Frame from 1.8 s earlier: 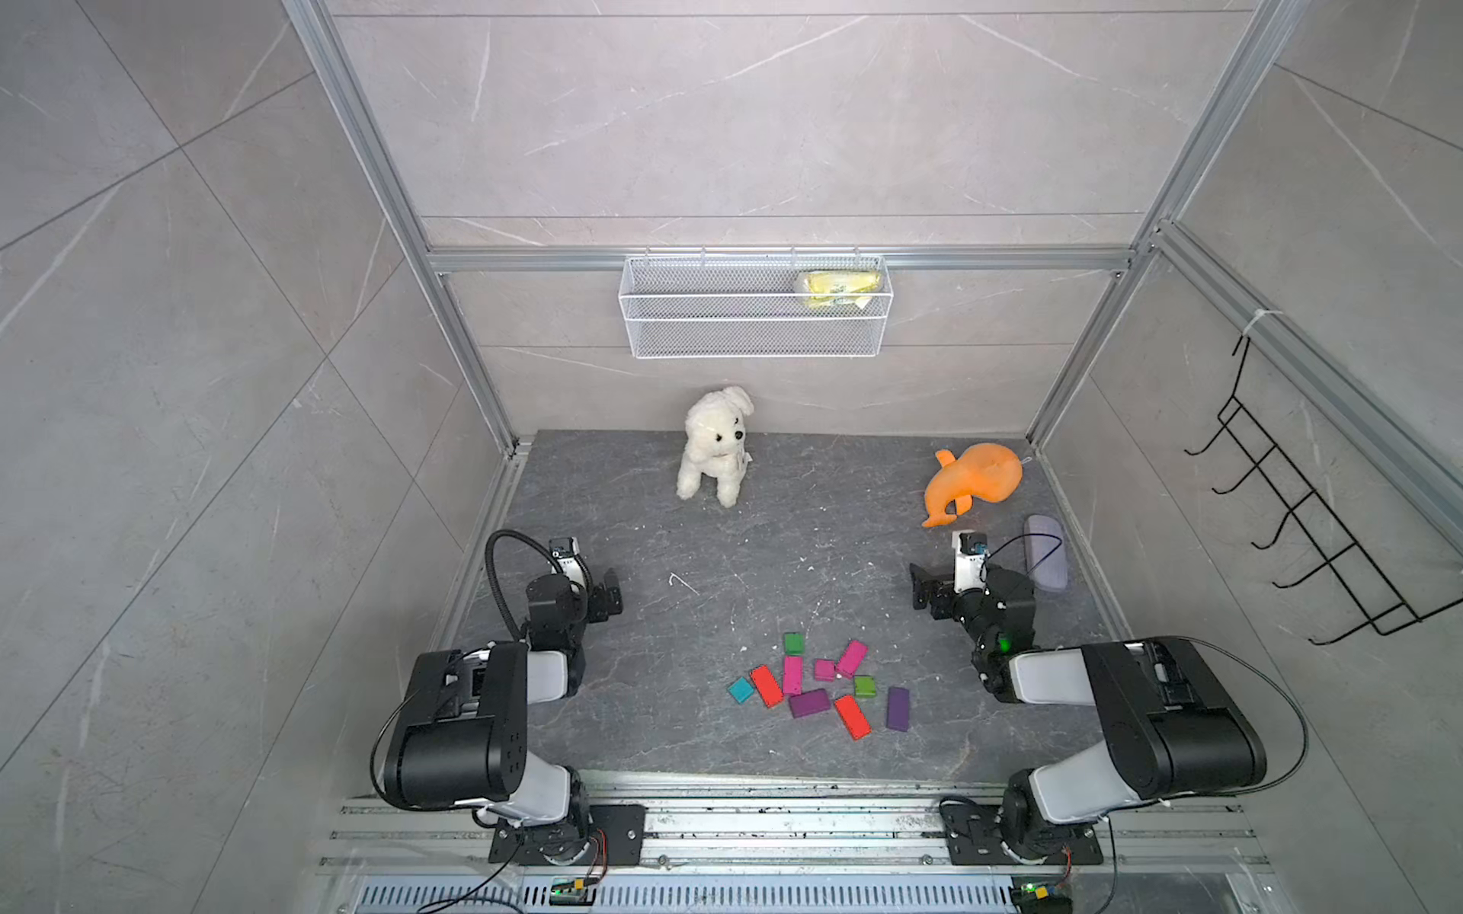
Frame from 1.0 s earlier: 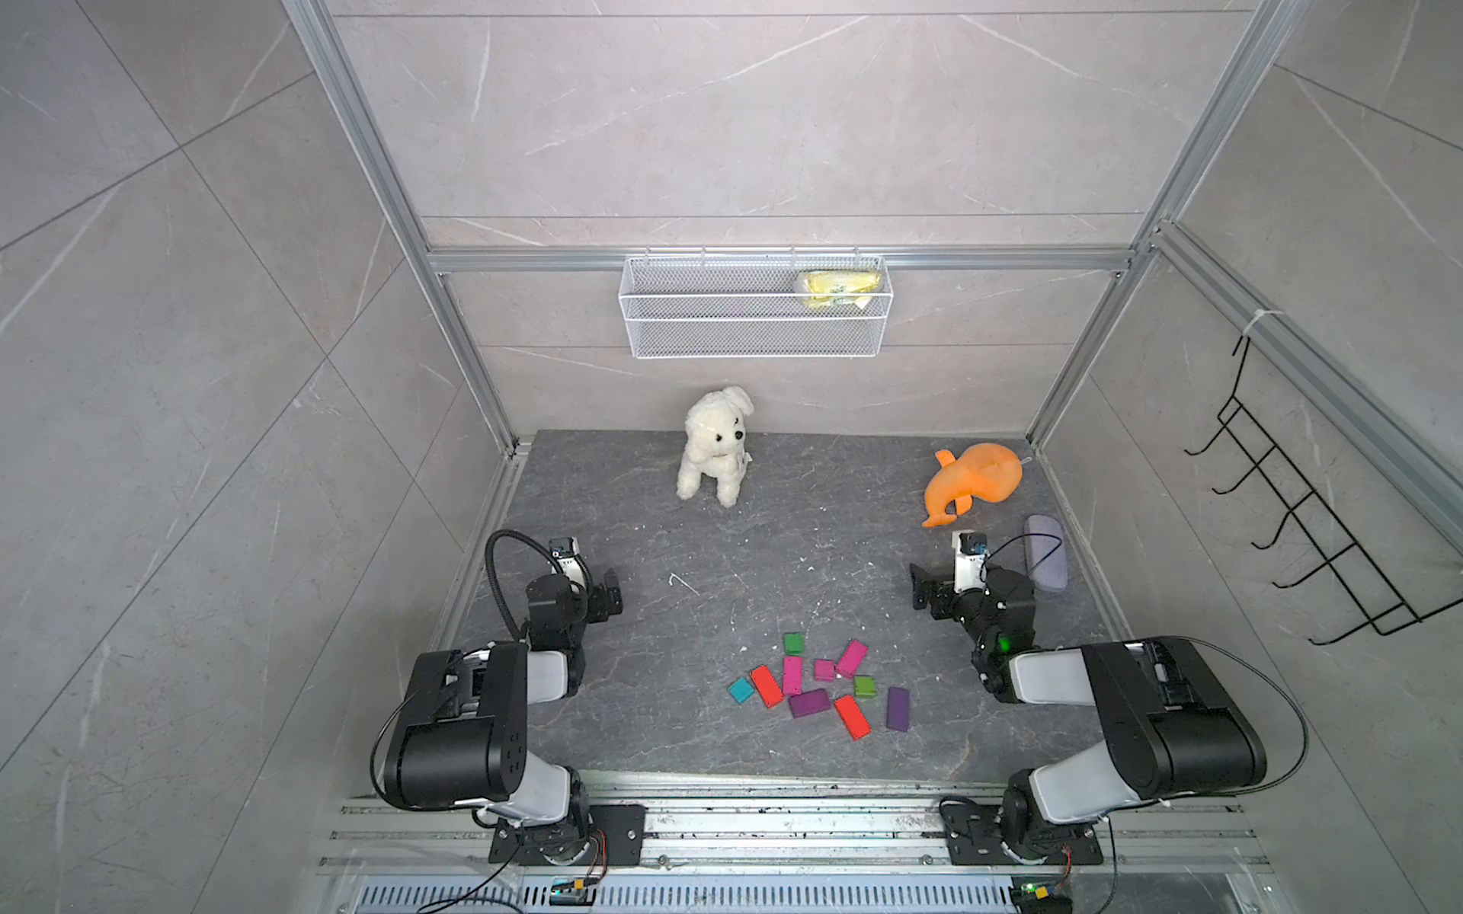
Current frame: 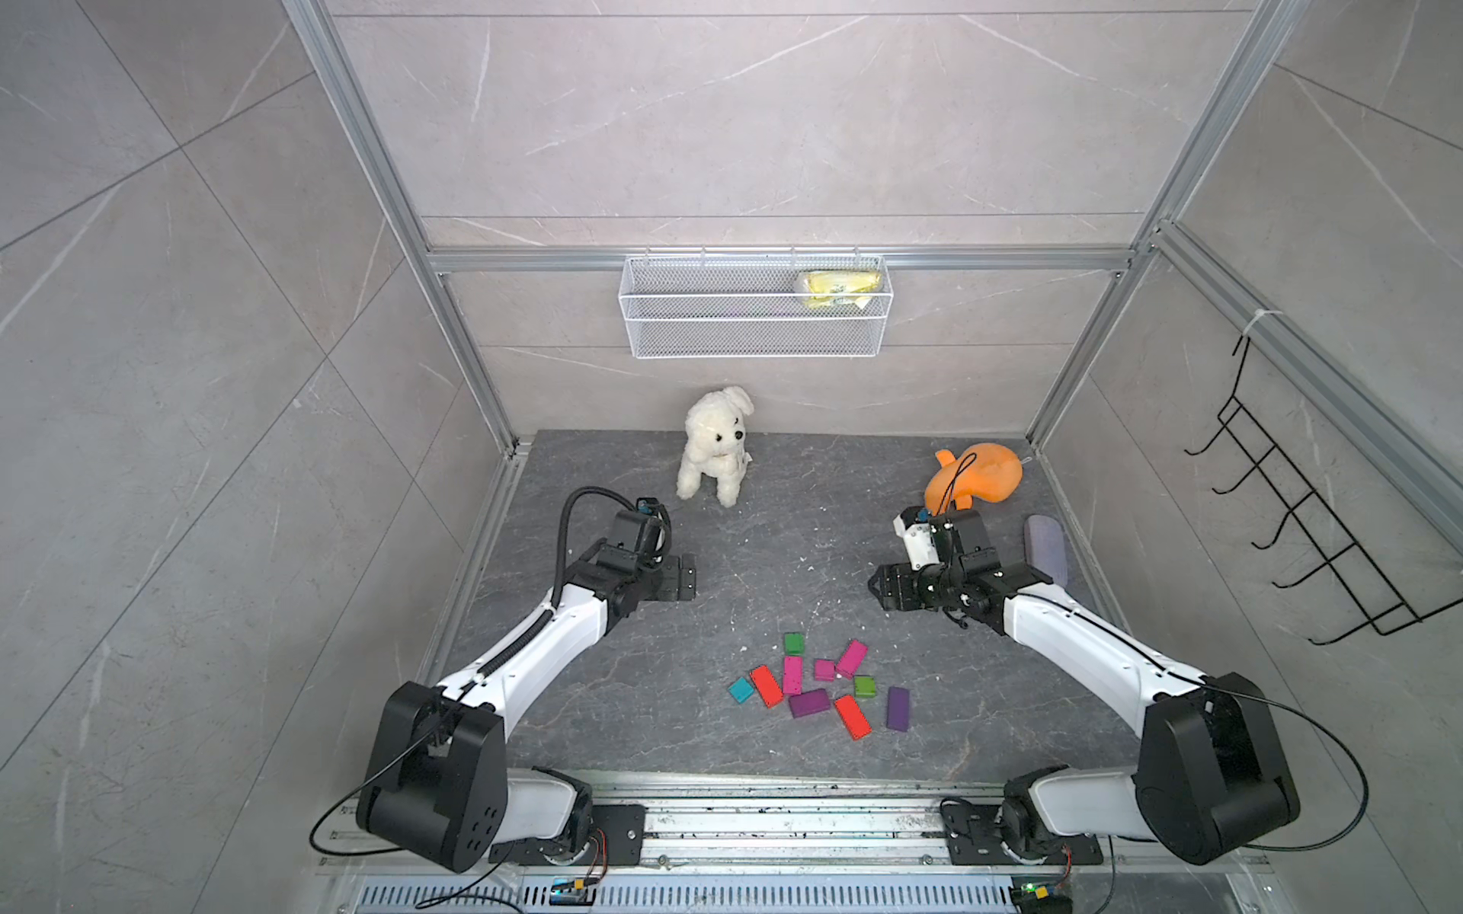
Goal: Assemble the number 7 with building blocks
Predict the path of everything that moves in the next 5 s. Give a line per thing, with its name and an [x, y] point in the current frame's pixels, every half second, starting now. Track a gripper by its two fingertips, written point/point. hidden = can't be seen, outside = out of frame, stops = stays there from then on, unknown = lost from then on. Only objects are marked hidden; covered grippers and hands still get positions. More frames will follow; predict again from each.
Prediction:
magenta rectangular block: [853, 658] [853, 658] [853, 658] [853, 659] [856, 657] [860, 639] [865, 622] [868, 608] stops
robot's left gripper: [634, 571]/[689, 572] [663, 605]/[718, 606] [692, 611]/[746, 617] [694, 612]/[747, 618] [694, 611]/[748, 617] [699, 605]/[753, 611] [717, 598]/[769, 605] [726, 610]/[775, 614] [735, 615]/[779, 616] [752, 634]/[786, 634] [769, 642]/[799, 640]
robot's right gripper: [869, 586]/[906, 581] [855, 642]/[892, 639] [850, 659]/[887, 661] [838, 653]/[872, 657] [843, 650]/[858, 651] [843, 579]/[856, 573] [867, 599]/[876, 589] [857, 611]/[865, 600] [847, 604]/[869, 582] [867, 603]/[902, 602] [866, 610]/[897, 622]

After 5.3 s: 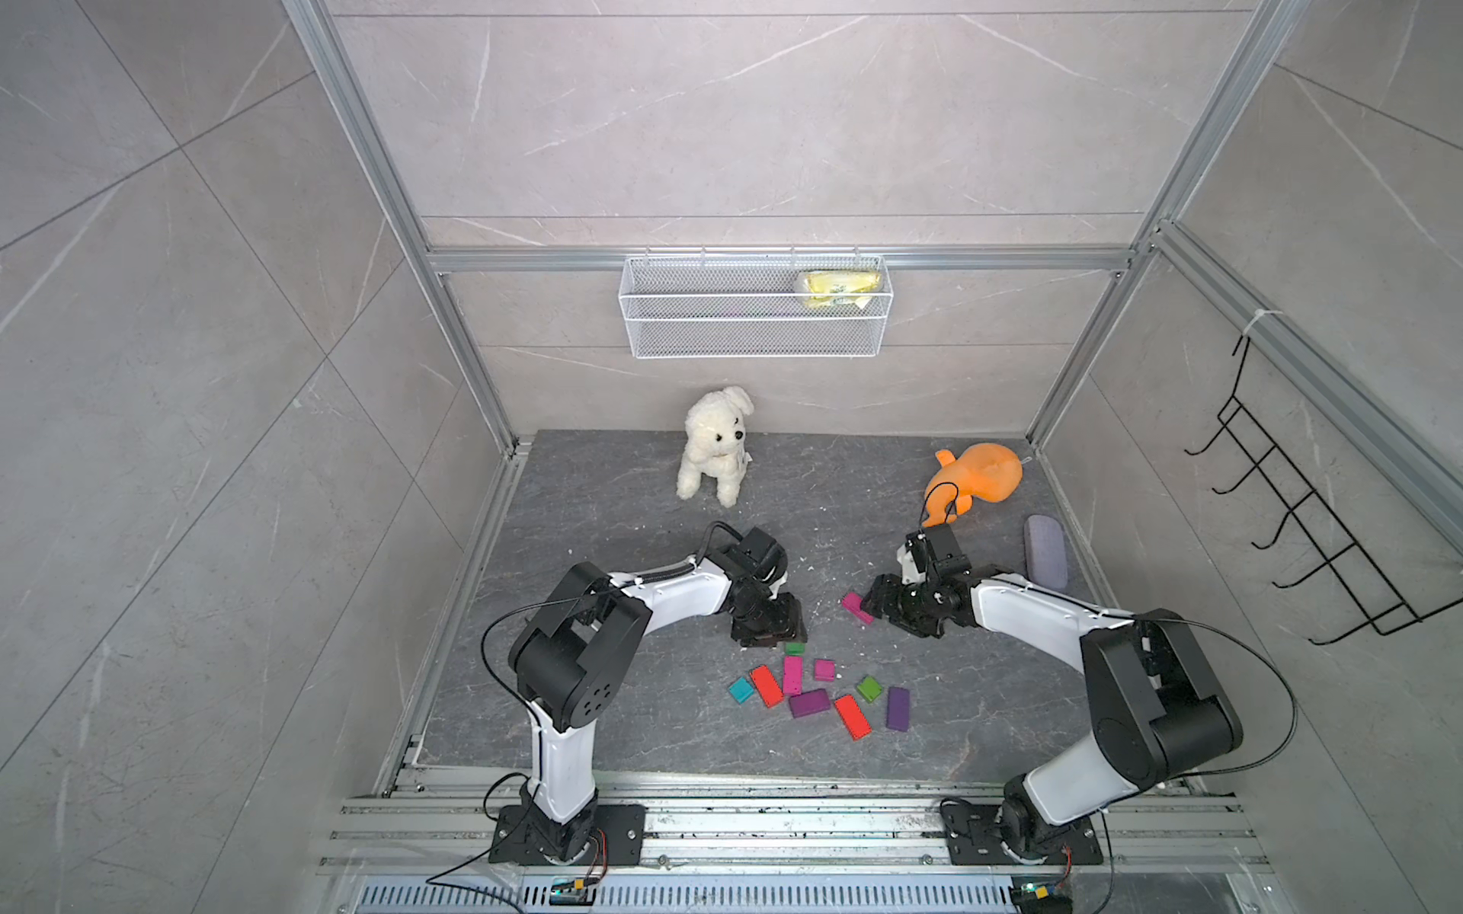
dark green cube: [793, 644] [798, 644] [798, 644] [798, 642] [799, 633] [805, 599] [815, 594] stops
robot's left gripper: [778, 645]/[807, 641] [791, 640]/[816, 636] [780, 643]/[810, 644] [783, 645]/[808, 647] [793, 639]/[810, 641] [797, 599]/[813, 600] [811, 585]/[826, 587] [828, 592]/[843, 593] [831, 594]/[846, 595] [829, 594]/[844, 594] [817, 602]/[832, 602]
robot's right gripper: [861, 606]/[888, 618] [858, 610]/[884, 622] [865, 611]/[893, 621] [861, 606]/[889, 617] [862, 608]/[890, 619] [866, 609]/[894, 619] [864, 608]/[885, 619] [860, 604]/[878, 615] [856, 595]/[875, 606] [854, 580]/[873, 590] [856, 585]/[877, 593]

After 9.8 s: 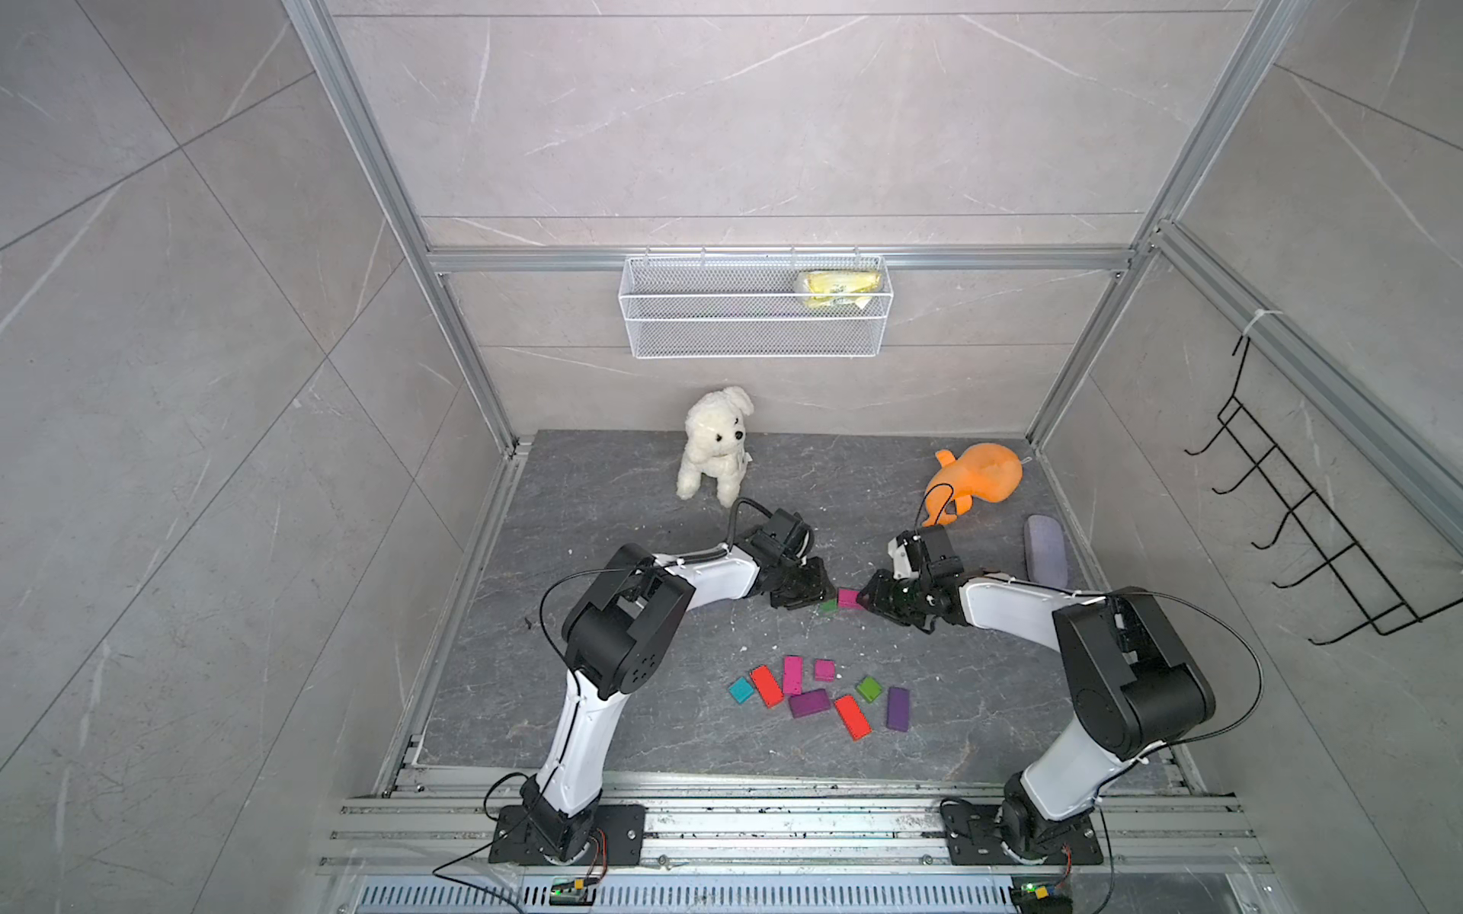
dark purple rectangular block: [898, 708] [898, 708] [898, 708] [898, 708] [898, 708] [898, 708] [898, 708] [898, 708] [898, 710] [903, 698] [880, 620]
robot's left gripper: [823, 600]/[838, 597] [825, 595]/[840, 592] [824, 585]/[839, 581] [824, 584]/[839, 579] [823, 583]/[842, 578] [808, 583]/[843, 576] [768, 587]/[811, 589] [745, 595]/[796, 601] [741, 592]/[793, 598] stops
robot's right gripper: [857, 600]/[871, 607] [858, 594]/[873, 600] [856, 585]/[872, 590] [855, 578]/[871, 584] [852, 577]/[873, 584] [864, 576]/[896, 586] [895, 639]/[928, 649] [899, 699]/[934, 706] [888, 703]/[922, 710] [894, 699]/[912, 703] [867, 610]/[884, 611]

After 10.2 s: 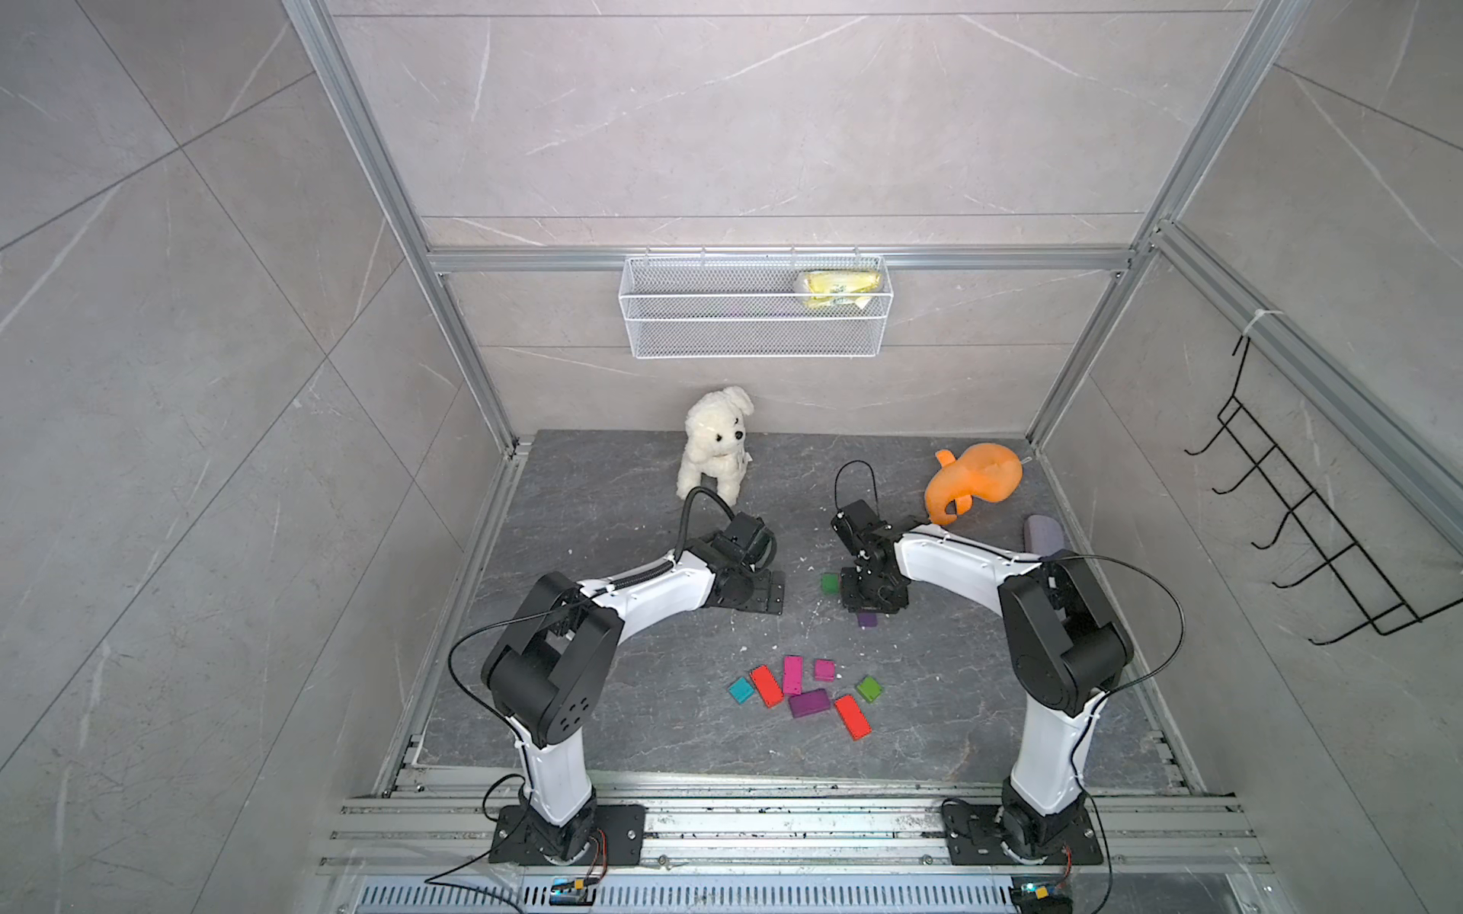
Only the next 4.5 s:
robot's right gripper: [855, 607]/[875, 607] [858, 607]/[876, 607] [857, 608]/[876, 608] [857, 607]/[876, 607] [857, 607]/[876, 607] [854, 606]/[879, 606] [845, 590]/[881, 588] [845, 682]/[878, 673] [836, 719]/[867, 708] [836, 721]/[862, 712]

